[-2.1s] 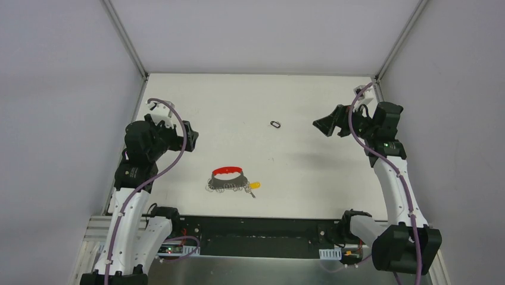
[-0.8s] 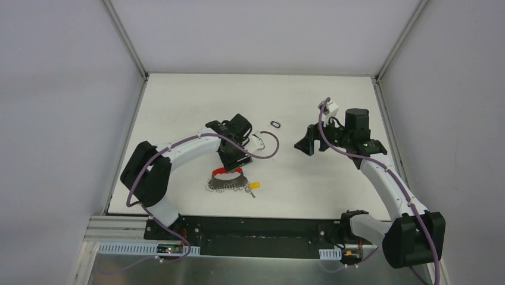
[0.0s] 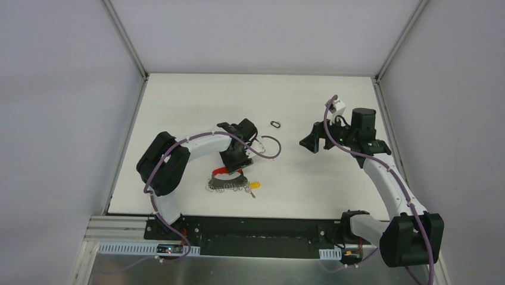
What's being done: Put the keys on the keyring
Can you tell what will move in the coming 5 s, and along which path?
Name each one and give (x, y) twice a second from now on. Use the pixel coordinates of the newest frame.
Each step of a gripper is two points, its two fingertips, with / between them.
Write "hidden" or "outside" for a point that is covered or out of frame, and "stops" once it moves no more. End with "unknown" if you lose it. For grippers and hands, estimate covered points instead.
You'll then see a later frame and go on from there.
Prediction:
red-handled metal keyring holder with yellow-tagged key: (230, 179) (233, 168) (243, 152) (243, 152) (242, 151) (244, 152) (249, 155) stops
robot's left gripper: (226, 162)/(230, 173) (231, 151)/(235, 160) (229, 143)/(239, 150) (235, 153)/(243, 159) (237, 154)/(240, 156) (240, 155)/(240, 155) (244, 157)/(249, 161) (239, 154)/(244, 158) (231, 153)/(237, 157) (227, 153)/(233, 157) (224, 153)/(229, 155)

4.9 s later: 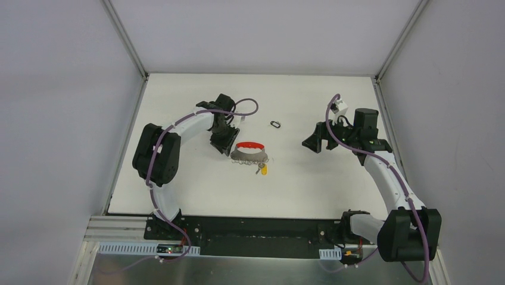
red-handled metal keyring holder with yellow-tagged key: (250, 154) (250, 154) (251, 154) (251, 154) (252, 154) (255, 153) (262, 162) (271, 153) (275, 156) stops
robot's left gripper: (224, 152)/(228, 154) (227, 158)/(228, 159) (227, 157)/(228, 158) (227, 154)/(231, 155) (230, 155)/(231, 156) (238, 142)/(239, 142) (260, 142)/(260, 143) (272, 136)/(272, 137) (275, 135)/(275, 136) (274, 137)/(275, 137) (276, 140)/(277, 140)
robot's right gripper: (303, 142)/(317, 135) (304, 142)/(318, 135) (304, 142)/(318, 135) (304, 142)/(318, 135) (304, 142)/(318, 135) (291, 139)/(303, 127) (278, 140)/(280, 132) (277, 140)/(277, 135) (276, 138)/(276, 135) (283, 137)/(283, 133) (277, 139)/(277, 135)

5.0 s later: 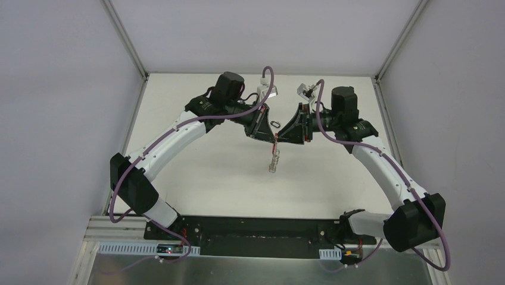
robot's left gripper: (277, 140)/(277, 140) (276, 140)/(276, 141) (276, 141)/(276, 141) (263, 136)/(265, 144) (265, 136)/(266, 144) (272, 129)/(274, 134) (275, 127)/(276, 131) (278, 130)/(279, 131) stops
robot's right gripper: (277, 139)/(277, 135) (277, 139)/(277, 137) (277, 139)/(277, 139) (282, 145)/(282, 145) (281, 145)/(281, 145) (281, 133)/(281, 133) (281, 130)/(281, 130) (278, 133)/(278, 133) (278, 134)/(278, 134) (280, 132)/(282, 130) (285, 127)/(289, 124)

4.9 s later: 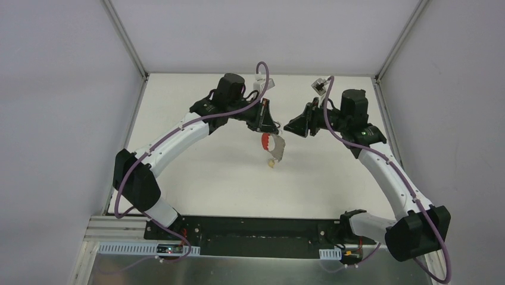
red-handled metal keyring holder with yellow-tagged key: (273, 146) (280, 148) (282, 149) (283, 146) (284, 140) (286, 137) (288, 136) (289, 132) (282, 139) (281, 144) (278, 147)
robot's left gripper: (279, 131)/(279, 131) (280, 130)/(281, 130) (283, 131)/(284, 131) (281, 131)/(282, 132) (272, 121)/(277, 125) (268, 117)/(275, 121) (271, 115)/(277, 118) (278, 116)/(283, 119) (284, 118)/(286, 121) (282, 129)/(283, 132) (280, 130)/(282, 134)
robot's right gripper: (284, 127)/(289, 123) (284, 132)/(286, 129) (284, 132)/(284, 132) (284, 133)/(284, 133) (290, 124)/(290, 124) (293, 120)/(293, 120) (296, 118)/(296, 118) (296, 118)/(296, 118) (287, 124)/(287, 124) (286, 126)/(286, 126) (284, 130)/(284, 130)

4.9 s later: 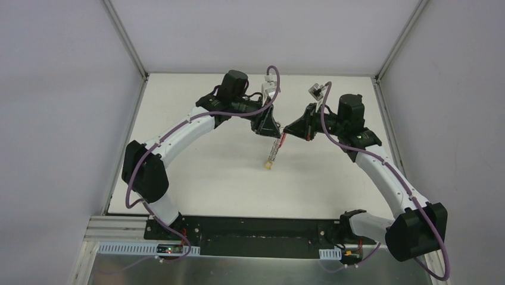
red-handled metal keyring holder with yellow-tagged key: (277, 147) (280, 148) (279, 147) (279, 147) (279, 147) (279, 148) (268, 155) (275, 159) (277, 164) (274, 160) (282, 161)
robot's left gripper: (281, 130)/(282, 135) (281, 130)/(282, 132) (283, 128)/(283, 129) (282, 132)/(283, 134) (283, 131)/(284, 132) (280, 131)/(281, 131) (273, 143)/(273, 144) (275, 145)/(275, 145) (277, 146)/(277, 146) (277, 147)/(277, 147) (269, 134)/(275, 143)
robot's right gripper: (284, 129)/(284, 129) (284, 130)/(284, 130) (283, 131)/(283, 131) (284, 130)/(284, 130) (284, 129)/(284, 129) (284, 130)/(285, 129) (282, 139)/(284, 133) (278, 145)/(278, 140) (276, 145)/(276, 143) (276, 145)/(276, 145) (288, 139)/(288, 139)

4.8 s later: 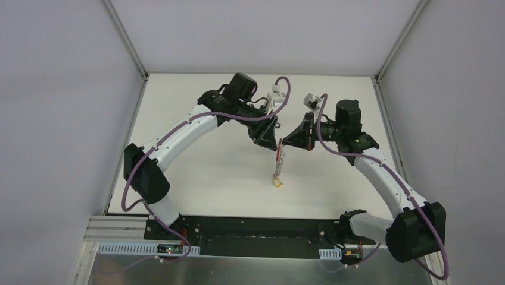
red-handled metal keyring holder with yellow-tagged key: (279, 161) (288, 159) (298, 155) (298, 161) stops
key with black tag: (275, 124) (275, 124) (275, 124) (274, 126) (269, 137) (261, 148) (258, 150) stops
robot's left gripper: (275, 141)/(278, 147) (271, 115)/(280, 122) (273, 115)/(284, 118) (280, 121)/(290, 122) (279, 130)/(288, 129) (259, 149)/(268, 150) (257, 141)/(264, 144) (261, 148)/(265, 151) (260, 149)/(263, 152) stops
robot's right gripper: (282, 141)/(282, 141) (297, 141)/(297, 141) (304, 140)/(304, 140) (304, 142)/(304, 142) stops

